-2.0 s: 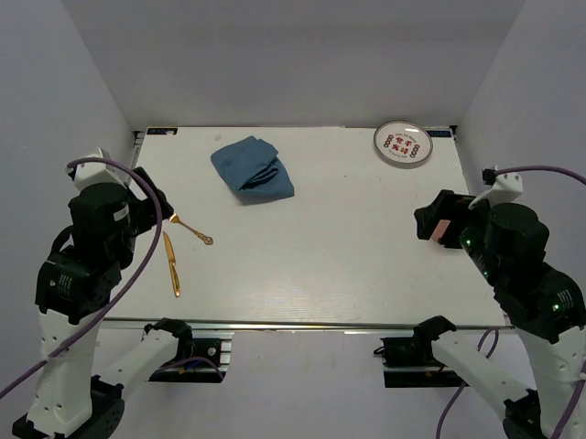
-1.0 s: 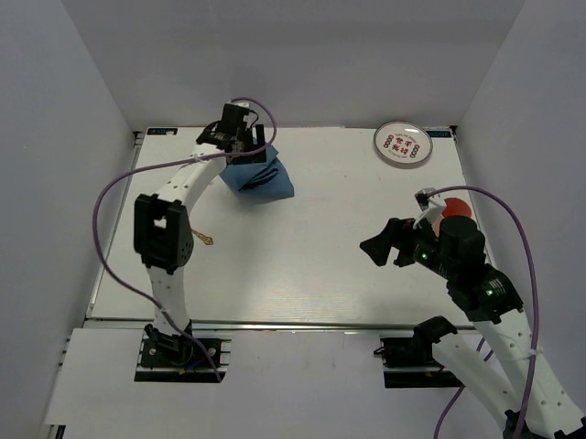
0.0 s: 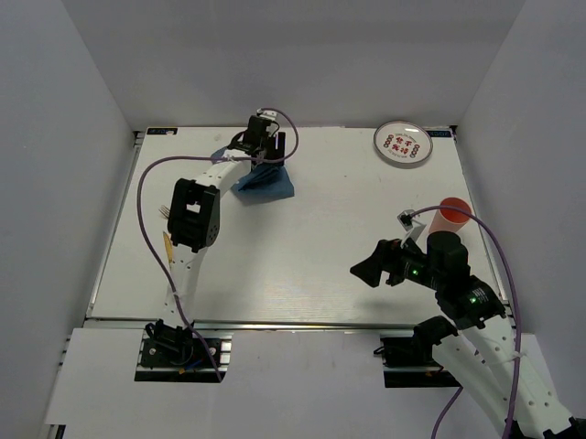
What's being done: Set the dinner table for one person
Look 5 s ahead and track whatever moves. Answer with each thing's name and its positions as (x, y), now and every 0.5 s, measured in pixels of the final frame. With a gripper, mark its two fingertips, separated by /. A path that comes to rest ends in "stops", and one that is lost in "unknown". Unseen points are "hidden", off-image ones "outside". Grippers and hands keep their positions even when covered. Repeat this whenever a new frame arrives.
blue cloth placemat: (254, 169) (269, 166) (301, 172) (299, 214) (296, 226) (295, 226) (298, 221) (308, 211) (322, 204) (318, 219) (252, 209)
robot's left gripper: (260, 158)/(280, 160) (272, 154)/(272, 154) (288, 131)/(288, 131) (250, 225)/(250, 225) (239, 263)/(259, 246) (227, 263)/(250, 246) (213, 250)/(238, 233) (222, 219)/(250, 205) (227, 238)/(253, 224) (236, 227)/(261, 212) (198, 191)/(223, 169)
robot's right gripper: (351, 268)/(370, 262) (349, 267)/(368, 262) (341, 252)/(362, 254) (342, 229)/(363, 234) (325, 250)/(339, 260) (313, 244)/(323, 256) (317, 246)/(317, 246) (307, 138)/(307, 138) (346, 236)/(346, 236) (325, 220)/(325, 220) (282, 149)/(282, 149)

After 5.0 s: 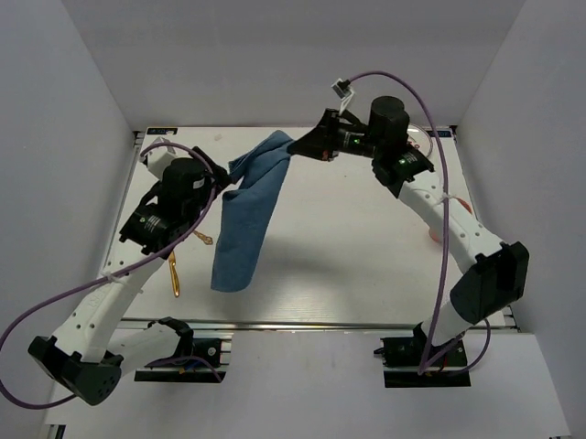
blue cloth placemat: (249, 209) (305, 236) (309, 238) (309, 238) (309, 238) (309, 237) (309, 232) (309, 231) (310, 229) (322, 212) (367, 150)
robot's left gripper: (198, 191)/(223, 170) (211, 211)/(238, 195) (228, 261)/(252, 243) (235, 257)/(257, 244) (256, 253)/(256, 253) (256, 246)/(256, 246) (258, 224)/(258, 224) (258, 224)/(258, 224) (260, 219)/(260, 219) (259, 152)/(259, 152) (244, 126)/(262, 120)
robot's right gripper: (288, 148)/(288, 148) (349, 224)/(364, 234) (355, 208)/(372, 218) (352, 194)/(368, 202) (351, 194)/(368, 199) (351, 205)/(367, 211) (353, 200)/(367, 210) (352, 203)/(363, 214) (358, 206)/(363, 210) (364, 142)/(364, 142) (365, 121)/(365, 121)

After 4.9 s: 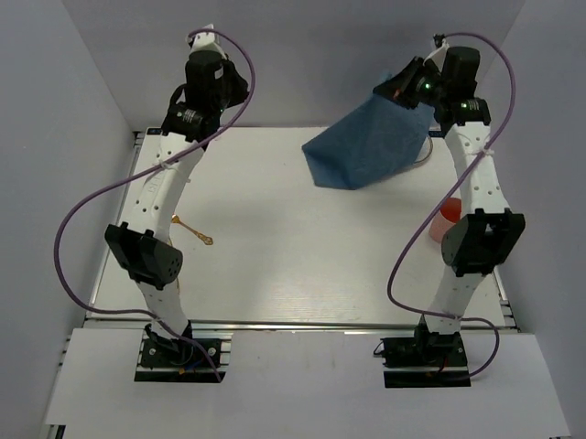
blue cloth placemat: (371, 142) (360, 174) (358, 202) (357, 207) (358, 209) (352, 204) (324, 179) (313, 168) (303, 141) (298, 193) (298, 201)
robot's left gripper: (245, 84)/(247, 84) (257, 221)/(279, 209) (287, 232)/(306, 216) (296, 209)/(314, 192) (298, 188)/(309, 178) (297, 186)/(297, 186) (252, 110)/(252, 110) (240, 97)/(240, 97) (226, 108)/(226, 108) (222, 261)/(238, 241) (218, 223)/(238, 206)
robot's right gripper: (374, 90)/(374, 90) (368, 199)/(368, 199) (369, 268)/(369, 268) (369, 267)/(369, 267) (367, 270)/(367, 270) (368, 261)/(368, 261) (401, 160)/(401, 160) (377, 96)/(377, 96) (381, 100)/(381, 100) (364, 228)/(377, 239) (366, 181)/(386, 194)

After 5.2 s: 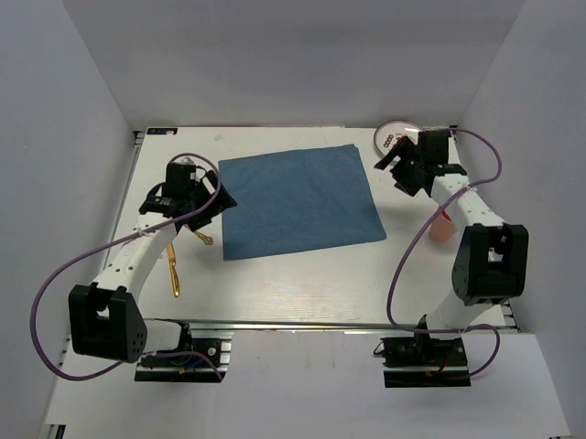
white plate with red characters: (403, 143) (403, 143) (403, 143) (402, 142) (398, 141) (385, 142) (333, 154) (303, 192) (297, 193) stops
robot's left gripper: (211, 219)/(234, 204) (188, 227)/(217, 216) (188, 229)/(217, 221) (188, 229)/(217, 221) (188, 229)/(217, 221) (187, 228)/(216, 220) (185, 227)/(214, 219) (185, 227)/(214, 219) (193, 226)/(221, 220) (195, 226)/(223, 220) (189, 231)/(217, 223)
robot's right gripper: (377, 167)/(396, 184) (400, 151)/(414, 172) (411, 154)/(423, 174) (415, 159)/(420, 169) (416, 159)/(416, 159) (411, 145)/(411, 145) (353, 173)/(353, 174) (330, 202)/(330, 202) (322, 202)/(322, 202) (319, 186)/(331, 203) (395, 159)/(419, 176)

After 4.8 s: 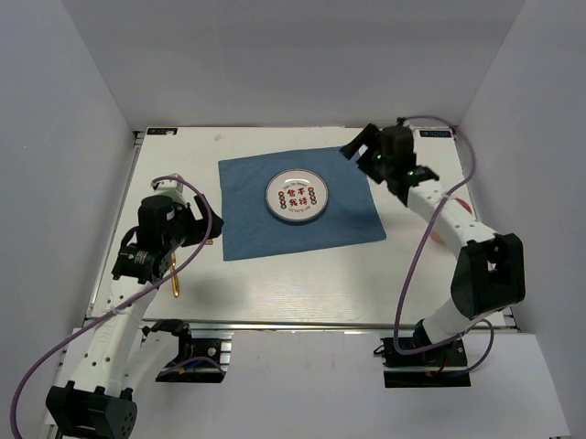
pink cup: (450, 219) (450, 221) (450, 225) (397, 179) (355, 148) (346, 147) stops
robot's left gripper: (192, 227)/(221, 220) (189, 232)/(217, 223) (192, 232)/(220, 225) (192, 232)/(220, 224) (191, 231)/(219, 223) (192, 231)/(220, 224) (189, 231)/(217, 223) (174, 244)/(201, 228) (157, 256)/(178, 235) (169, 281)/(186, 261) (169, 278)/(181, 263)
robot's right gripper: (343, 151)/(363, 167) (422, 185)/(446, 203) (441, 218)/(444, 220) (390, 170)/(390, 170) (341, 142)/(341, 142) (338, 145)/(338, 145) (317, 135)/(342, 137) (332, 111)/(361, 109) (304, 248)/(324, 244) (295, 249)/(313, 243) (297, 246)/(315, 239)

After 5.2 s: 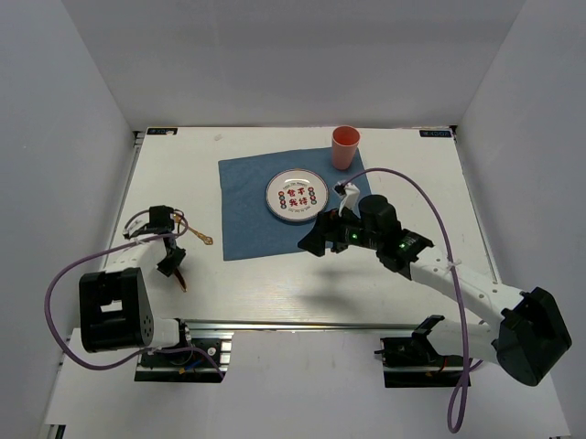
gold knife: (172, 263) (171, 257) (176, 260) (179, 245) (232, 211) (316, 207) (349, 209) (354, 208) stops
robot's left gripper: (171, 272)/(177, 265) (174, 263)/(177, 260) (177, 265)/(180, 262) (179, 247)/(181, 245) (232, 215)/(235, 213) (317, 209)/(320, 207) (348, 213)/(351, 212) (354, 212)/(357, 211) (347, 213)/(365, 204) (296, 205)/(321, 189) (189, 224)/(204, 201)
robot's right gripper: (298, 243)/(317, 236) (301, 242)/(320, 235) (302, 243)/(322, 236) (307, 237)/(329, 232) (333, 199)/(360, 199) (363, 190)/(394, 192) (367, 193)/(397, 196) (366, 202)/(395, 205) (364, 202)/(393, 205) (364, 197)/(392, 197) (348, 213)/(372, 211)

